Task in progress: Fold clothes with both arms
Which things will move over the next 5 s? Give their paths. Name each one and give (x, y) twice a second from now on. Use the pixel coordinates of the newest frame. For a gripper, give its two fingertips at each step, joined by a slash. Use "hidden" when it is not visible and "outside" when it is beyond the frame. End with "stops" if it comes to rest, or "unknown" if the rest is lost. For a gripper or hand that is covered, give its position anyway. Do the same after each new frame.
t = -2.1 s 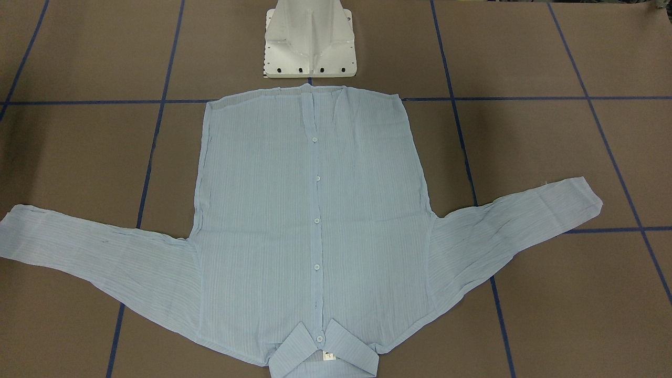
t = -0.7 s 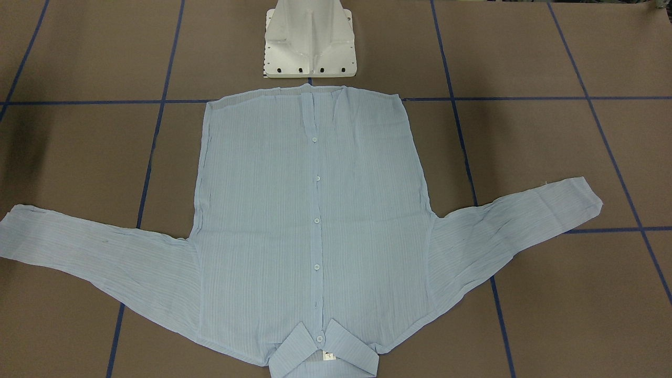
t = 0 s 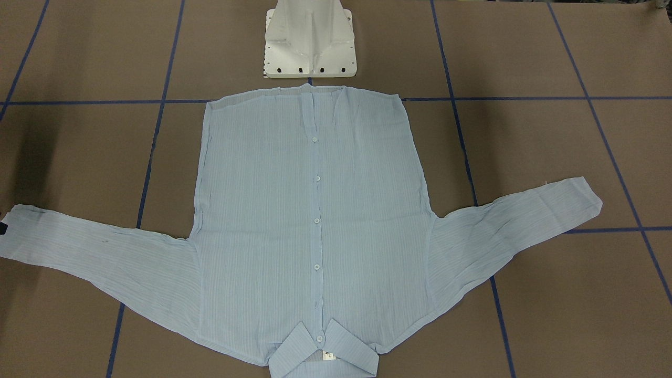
light blue button-up shirt: (312, 233) (312, 233) (312, 233) (312, 233) (312, 233) (312, 233) (314, 233) (320, 233) (328, 231) (336, 230) (340, 229)
robot's right gripper: (4, 229)/outside (10, 242)/outside (10, 242)/outside (9, 242)/outside (9, 242)/outside (3, 245)/outside (10, 243)/(10, 243) (90, 233)/(90, 233) (259, 242)/(258, 242) (369, 228)/(368, 228) (379, 227)/(377, 226)

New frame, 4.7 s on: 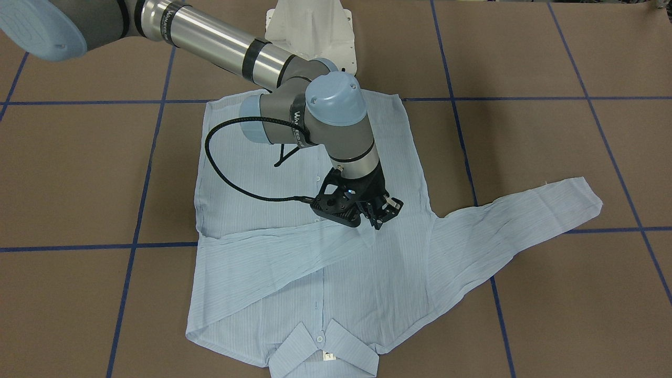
robot's left gripper: outside outside outside (653, 165)/(622, 159) (635, 189)/(606, 187) (623, 208)/(595, 206) (612, 207)/(585, 205) (604, 204)/(580, 203) (603, 203)/(582, 202) (591, 204)/(588, 204) (575, 214)/(574, 214)
robot's right gripper: (378, 226)/(377, 226) (384, 232)/(371, 227) (391, 236)/(356, 222) (337, 242)/(304, 228) (297, 236)/(265, 225) (287, 236)/(256, 224) (285, 234)/(254, 223) (285, 234)/(253, 223) (285, 234)/(254, 223) (285, 234)/(254, 222) (279, 235)/(248, 223)

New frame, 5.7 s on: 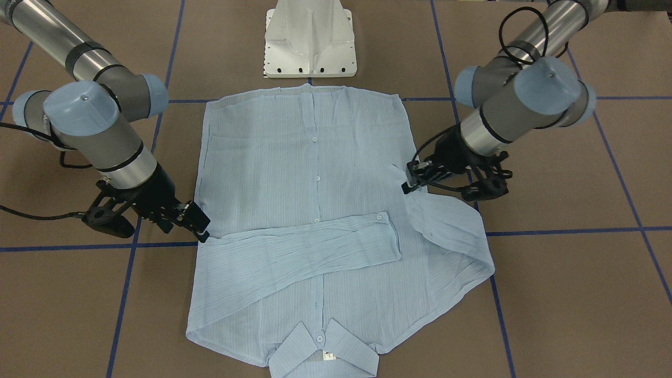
robot's left gripper: (408, 192)/(408, 192) (328, 187)/(327, 187) (291, 201)/(291, 201) (288, 197)/(268, 201) (306, 176)/(281, 177) (353, 166)/(331, 165) (377, 172)/(356, 172) (382, 176)/(360, 176) stops
robot's right gripper: (207, 239)/(174, 231) (175, 234)/(140, 229) (167, 235)/(132, 229) (160, 236)/(125, 229) (172, 212)/(140, 205) (211, 157)/(185, 146) (216, 130)/(191, 120) (212, 115)/(188, 105) (212, 111)/(190, 99) (216, 111)/(194, 100) (217, 111)/(196, 101)

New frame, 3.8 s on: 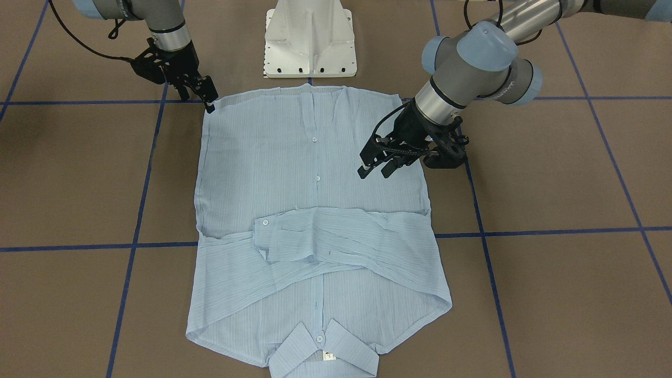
robot's left gripper: (383, 176)/(361, 177) (384, 178)/(361, 178) (383, 177)/(361, 177) (383, 177)/(361, 177) (395, 175)/(372, 176) (409, 150)/(385, 154) (408, 103)/(386, 111) (404, 91)/(384, 100) (405, 95)/(387, 103) (403, 97)/(389, 104) (399, 97)/(388, 102)
robot's right gripper: (211, 113)/(188, 102) (214, 110)/(192, 99) (217, 111)/(195, 100) (216, 111)/(199, 102) (210, 108)/(209, 107) (203, 105)/(203, 105) stops

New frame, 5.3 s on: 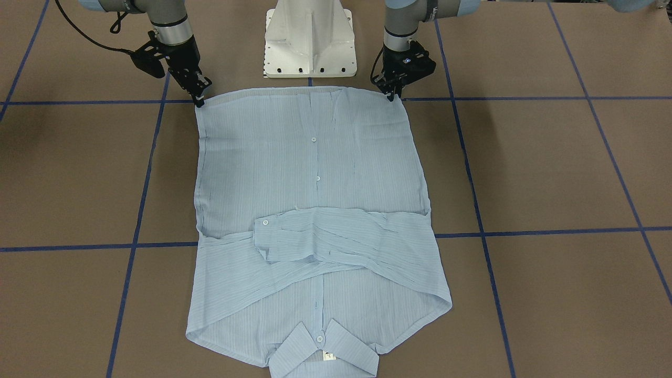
light blue button-up shirt: (316, 231) (317, 227) (317, 223) (316, 224) (315, 228) (316, 251) (318, 265) (319, 267) (319, 271) stops
robot's left gripper: (397, 98)/(388, 102) (395, 97)/(394, 98) (397, 75)/(396, 75) (391, 68)/(391, 68) (426, 107)/(426, 107) (444, 181)/(444, 182) (444, 220)/(444, 221) (445, 240)/(444, 240) (458, 265)/(457, 265) (460, 280)/(460, 280) (457, 286)/(457, 286)
robot's right gripper: (200, 107)/(200, 107) (200, 107)/(200, 107) (197, 107)/(197, 107) (182, 94)/(182, 94) (179, 127)/(179, 127) (180, 185)/(180, 185) (178, 251)/(178, 251) (188, 284)/(188, 284) (186, 300)/(186, 300) (181, 305)/(181, 305) (182, 306)/(182, 306)

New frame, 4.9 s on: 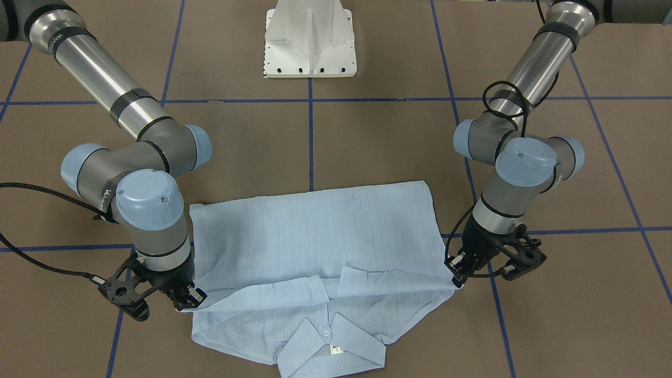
light blue button-up shirt: (319, 274) (319, 274) (319, 274) (319, 274) (319, 274) (319, 274) (319, 274) (319, 274) (317, 271) (306, 253) (296, 236)
robot's left gripper: (457, 284)/(457, 284) (456, 289)/(456, 289) (458, 288)/(456, 290) (480, 290)/(474, 293) (491, 291)/(484, 295) stops
robot's right gripper: (181, 306)/(181, 306) (183, 305)/(183, 305) (187, 306)/(187, 306) (194, 313)/(189, 309) (198, 305)/(184, 296) (198, 252)/(180, 243) (203, 225)/(183, 210) (206, 219)/(189, 203) (207, 218)/(192, 204) (202, 212)/(201, 211) (205, 185)/(204, 185)

